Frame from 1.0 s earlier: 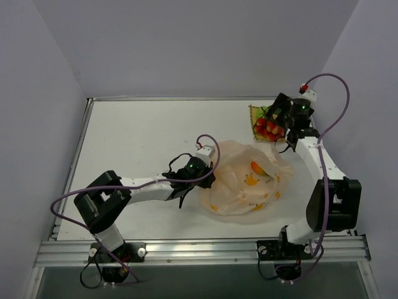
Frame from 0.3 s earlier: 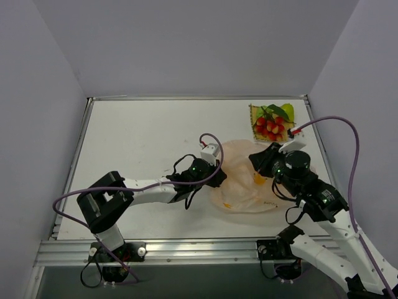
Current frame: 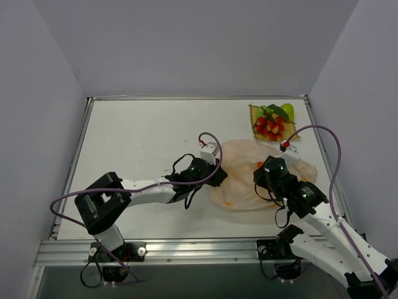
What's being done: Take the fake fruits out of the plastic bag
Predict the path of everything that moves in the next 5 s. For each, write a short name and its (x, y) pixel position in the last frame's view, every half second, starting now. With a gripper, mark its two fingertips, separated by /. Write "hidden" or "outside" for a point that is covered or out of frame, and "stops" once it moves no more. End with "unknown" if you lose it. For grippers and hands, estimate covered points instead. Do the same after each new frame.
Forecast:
translucent peach plastic bag: (259, 175) (258, 175) (258, 176) (259, 179) (260, 179) (260, 176) (262, 175) (265, 174) (258, 175) (242, 174) (237, 173)
orange and green fake mango: (265, 168) (265, 169) (265, 169) hidden hidden (264, 166) (259, 167) (253, 168) (258, 132) (279, 122) (291, 128)
robot's left gripper: (228, 175)/(228, 175) (227, 178)/(227, 178) (234, 187)/(234, 187) (231, 192)/(231, 192) (231, 193)/(231, 193) (231, 193)/(231, 193) (235, 189)/(235, 189) (233, 181)/(233, 181) (230, 181)/(230, 181) (207, 182)/(207, 182) (203, 183)/(203, 183)
robot's right gripper: (255, 174)/(256, 174) (261, 169)/(266, 172) (261, 157)/(270, 163) (256, 180)/(256, 180) (266, 161)/(275, 169) (267, 157)/(279, 168) (262, 153)/(272, 161) (251, 168)/(262, 174) (247, 138)/(257, 140) (279, 103)/(291, 110) (290, 124)/(299, 131)

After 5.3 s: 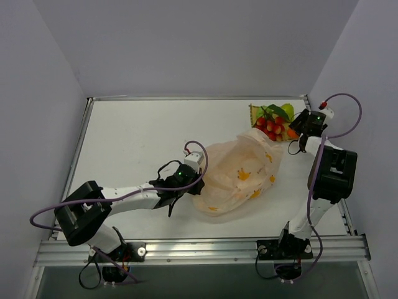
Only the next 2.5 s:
translucent peach plastic bag: (238, 173) (241, 172) (243, 171) (277, 173) (283, 181) (285, 186)
robot's left gripper: (204, 184)/(204, 184) (207, 182)/(207, 182) (209, 182)/(209, 182) (244, 187)/(244, 187) (247, 187)/(263, 198) (204, 148)/(227, 159)
robot's right gripper: (294, 123)/(303, 130) (286, 123)/(294, 130) (286, 121)/(300, 134) (324, 102)/(339, 120) (320, 104)/(335, 121) (309, 110)/(325, 122)

